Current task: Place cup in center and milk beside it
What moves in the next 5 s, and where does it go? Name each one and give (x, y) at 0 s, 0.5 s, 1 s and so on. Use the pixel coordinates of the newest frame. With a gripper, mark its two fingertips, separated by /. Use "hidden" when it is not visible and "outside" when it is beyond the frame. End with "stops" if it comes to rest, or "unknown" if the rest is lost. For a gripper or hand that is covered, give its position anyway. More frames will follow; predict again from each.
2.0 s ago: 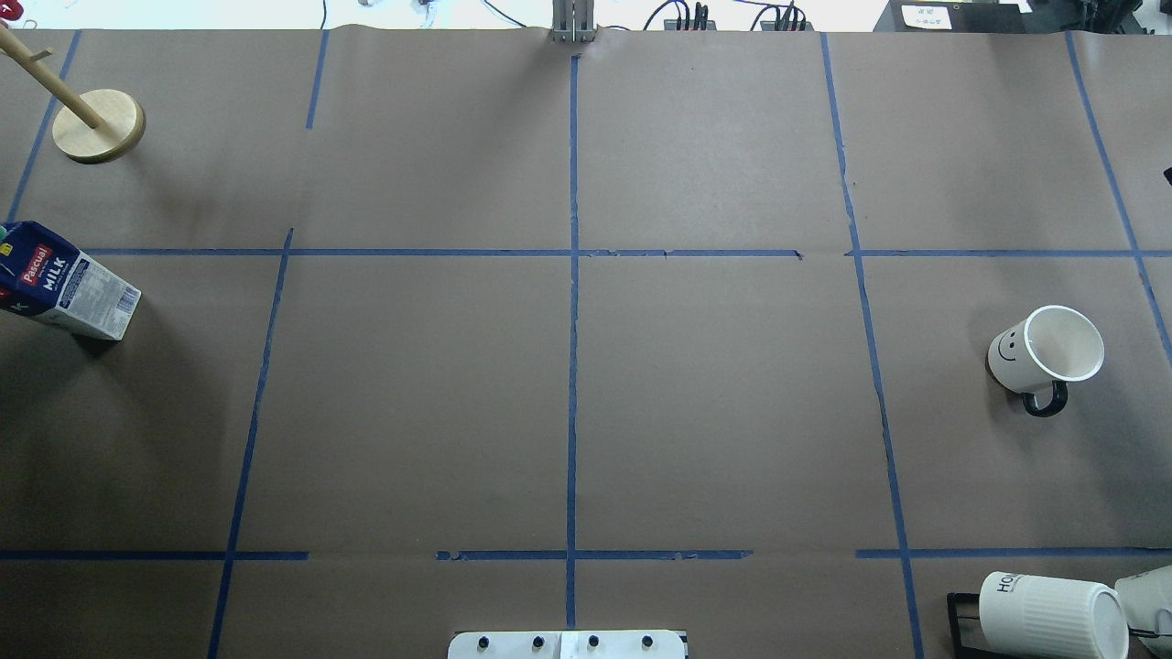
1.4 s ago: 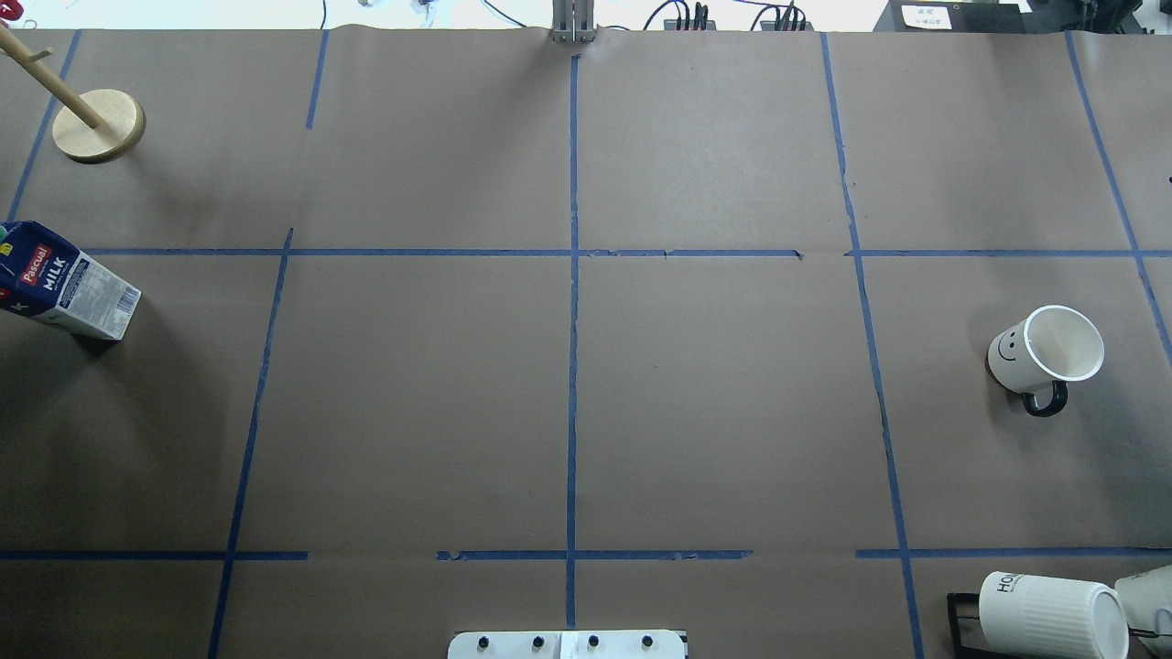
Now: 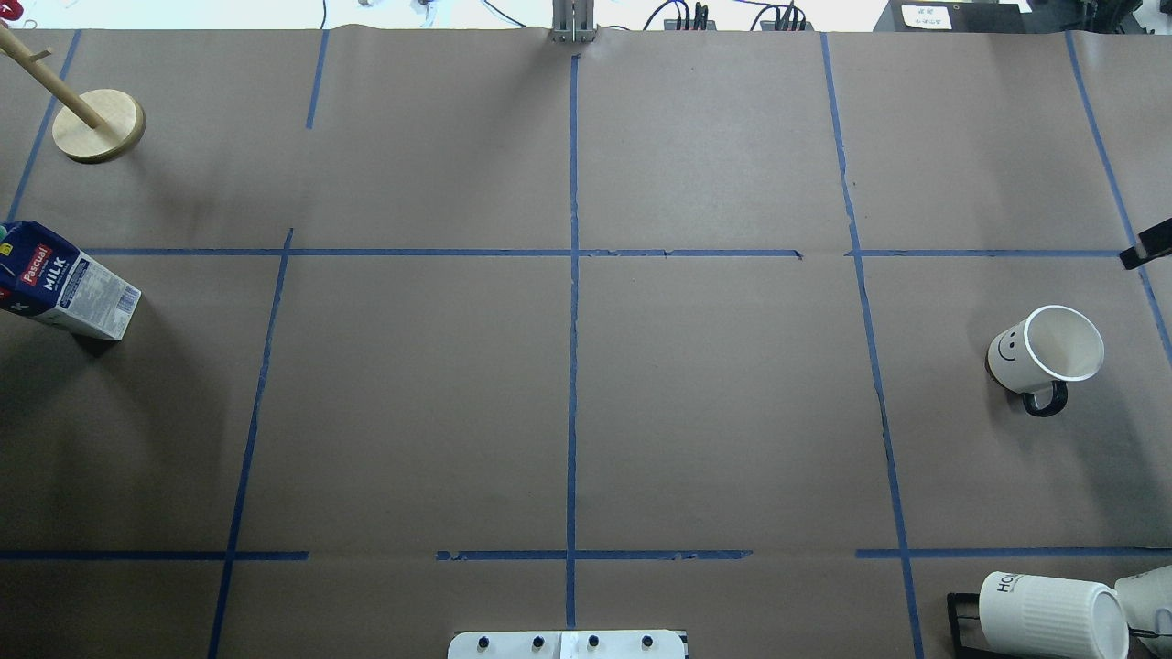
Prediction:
white mug with black handle: (1046, 353) (1046, 353) (1044, 352) (963, 310) (818, 263) (694, 258) (605, 262) stops
robot's left gripper: outside outside outside outside outside outside outside outside outside/(25, 231) outside/(46, 249) outside/(46, 254)
robot's right gripper: (1126, 265)/outside (1082, 337)/(1142, 330) (1062, 347)/(1120, 344) (1061, 338)/(1069, 338) (839, 267)/(843, 267) (653, 260)/(658, 261) (630, 269)/(636, 270) (655, 232)/(713, 250) (739, 227)/(806, 243) stops

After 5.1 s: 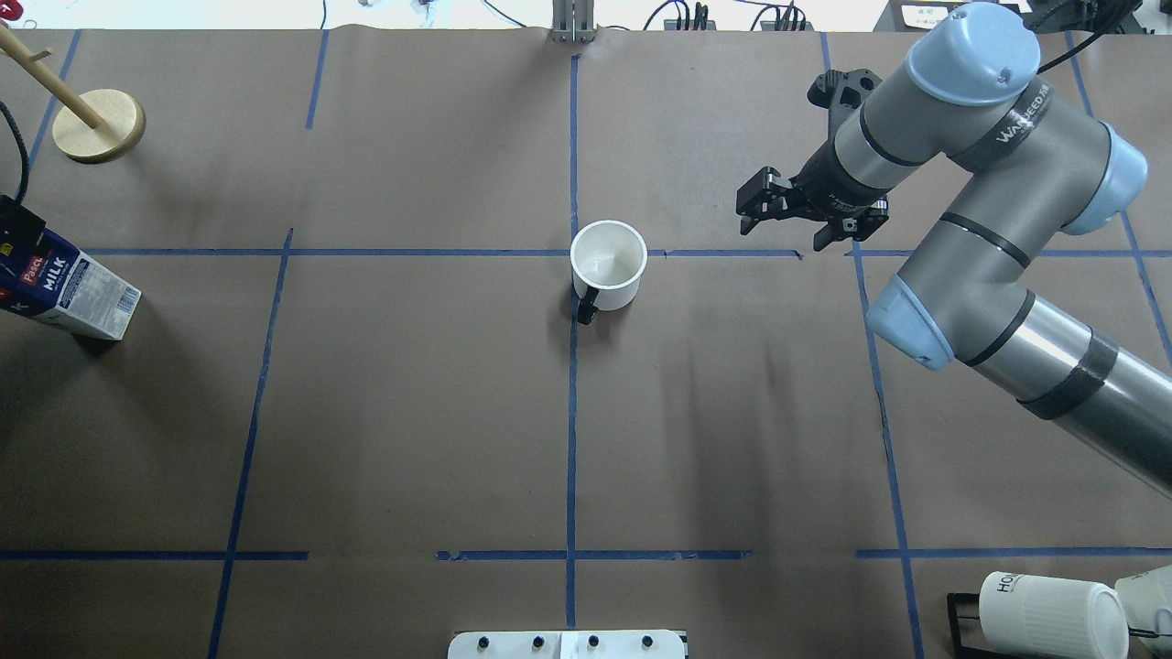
blue and white milk carton: (62, 282) (83, 252) (174, 222) (380, 237) (517, 249) (529, 247) stops
robot's left gripper: outside/(46, 255) (13, 241)/(45, 245) (189, 184)/(222, 184) (412, 216)/(445, 214) (496, 223)/(528, 222) (496, 230)/(548, 229) (445, 148)/(526, 140) (236, 84)/(313, 73) outside outside outside
robot's right gripper: (745, 230)/(812, 244) (758, 217)/(826, 232) (859, 200)/(925, 213) (903, 208)/(969, 217) (907, 211)/(973, 220) (907, 212)/(973, 221) (905, 213)/(971, 221) (976, 178)/(1043, 187) outside outside outside

